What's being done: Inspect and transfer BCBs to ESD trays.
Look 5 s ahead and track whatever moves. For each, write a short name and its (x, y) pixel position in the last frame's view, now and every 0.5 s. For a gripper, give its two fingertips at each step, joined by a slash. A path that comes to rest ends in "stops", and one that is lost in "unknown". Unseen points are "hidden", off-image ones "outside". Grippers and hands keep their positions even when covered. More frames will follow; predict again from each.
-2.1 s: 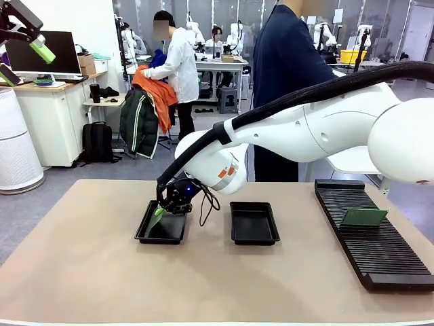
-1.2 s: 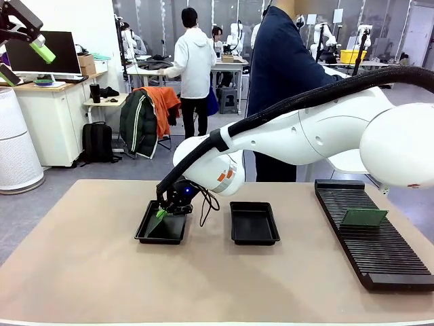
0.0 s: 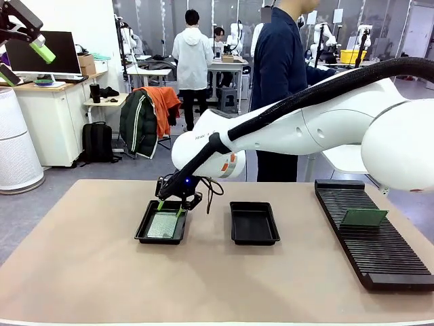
robot's left gripper: (50, 64)/(18, 84) (50, 64)/(18, 84) (50, 64)/(18, 84) (50, 64)/(18, 84) (50, 64)/(18, 84) (50, 64)/(18, 84) (54, 68)/(22, 88) (96, 117)/(62, 126) (137, 165)/(102, 169) (155, 202)/(123, 203) (157, 215)/(127, 214)
robot's right gripper: (179, 215)/(158, 207) (191, 208)/(164, 201) (202, 202)/(173, 199) (203, 201)/(174, 198) (203, 201)/(174, 198) (203, 201)/(174, 198) (203, 201)/(174, 198) (212, 192)/(185, 183) (237, 195)/(210, 183) (231, 196)/(205, 184) (231, 195)/(205, 183)

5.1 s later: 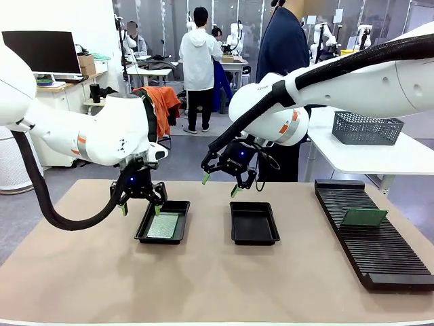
green circuit board: (163, 225) (163, 225) (163, 225) (163, 225) (163, 225) (163, 224) (163, 224) (163, 224) (163, 224) (161, 221) (151, 213)
black plastic tray: (163, 222) (163, 222) (163, 222) (163, 222) (163, 222) (162, 222) (162, 221) (162, 221) (162, 221) (158, 217) (146, 207)
robot's left gripper: (157, 217)/(127, 216) (155, 221)/(127, 221) (156, 223)/(129, 222) (155, 223)/(130, 223) (152, 225)/(135, 224) (145, 224)/(143, 224) (146, 223)/(145, 223) (146, 223)/(145, 223) (146, 223)/(145, 223) (145, 216)/(144, 216) (130, 205)/(130, 205)

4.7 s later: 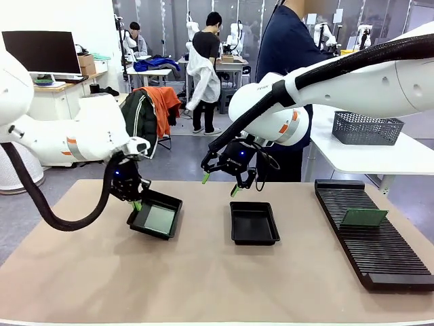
green circuit board: (159, 219) (146, 209) (113, 203) (90, 206) (85, 216) (82, 223) stops
black plastic tray: (155, 214) (140, 202) (107, 198) (83, 201) (77, 211) (74, 219) stops
robot's left gripper: (139, 211)/(138, 211) (123, 202)/(122, 202) (92, 195)/(91, 196) (61, 200)/(60, 201) (56, 214)/(55, 214) (55, 222)/(54, 222) (58, 223)/(57, 224) (57, 223)/(57, 224) (63, 220)/(50, 226) (63, 215)/(42, 223) (62, 209)/(38, 218)

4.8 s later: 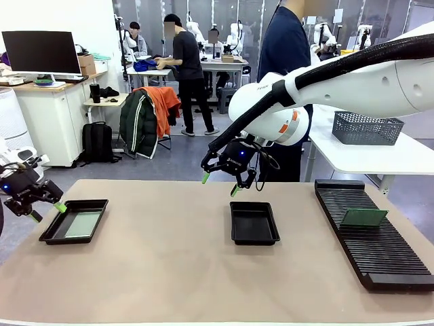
robot's left gripper: (63, 214)/(42, 222) (56, 196)/(30, 204) (57, 180)/(29, 186) (57, 174)/(28, 179) stops
robot's right gripper: (231, 195)/(205, 183) (231, 195)/(205, 183) (231, 195)/(205, 183) (231, 195)/(205, 183) (231, 195)/(205, 183) (231, 195)/(205, 183) (231, 195)/(205, 182) (261, 169)/(233, 158) (341, 133)/(315, 132) (402, 105)/(396, 113) (431, 101)/outside

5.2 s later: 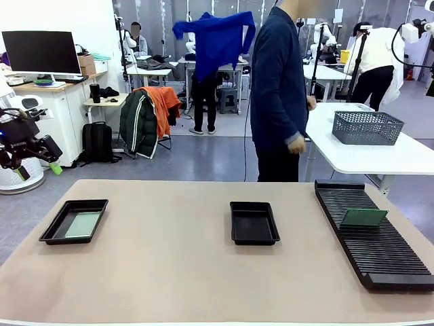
robot's right gripper: (433, 95)/outside (432, 96)/outside (405, 115)/(417, 131) (391, 149)/(406, 167) (377, 173)/(390, 193) (366, 192)/(379, 213) (363, 202)/(374, 224) (362, 206)/(372, 227) (362, 207)/(371, 227) (365, 209)/(371, 224) (366, 214)/(370, 223)

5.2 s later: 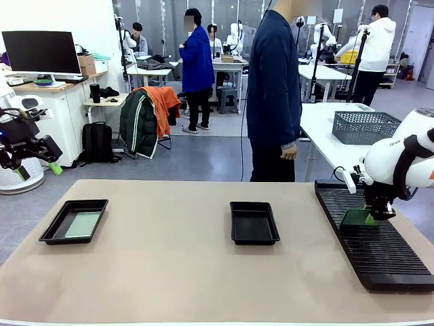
green circuit board: (364, 218) (364, 218) (364, 218) (364, 218) (365, 215) (376, 195) (399, 157) (407, 144) (408, 142) (378, 155) (349, 168)
robot's right gripper: (366, 215)/(369, 221) (367, 218)/(367, 218) (367, 217)/(368, 218) (367, 217)/(367, 218) (367, 217)/(367, 218) (375, 199)/(376, 200) (404, 155)/(404, 155) (414, 140)/(415, 141) (414, 140)/(414, 141) (397, 147)/(397, 147) (337, 173)/(337, 173)

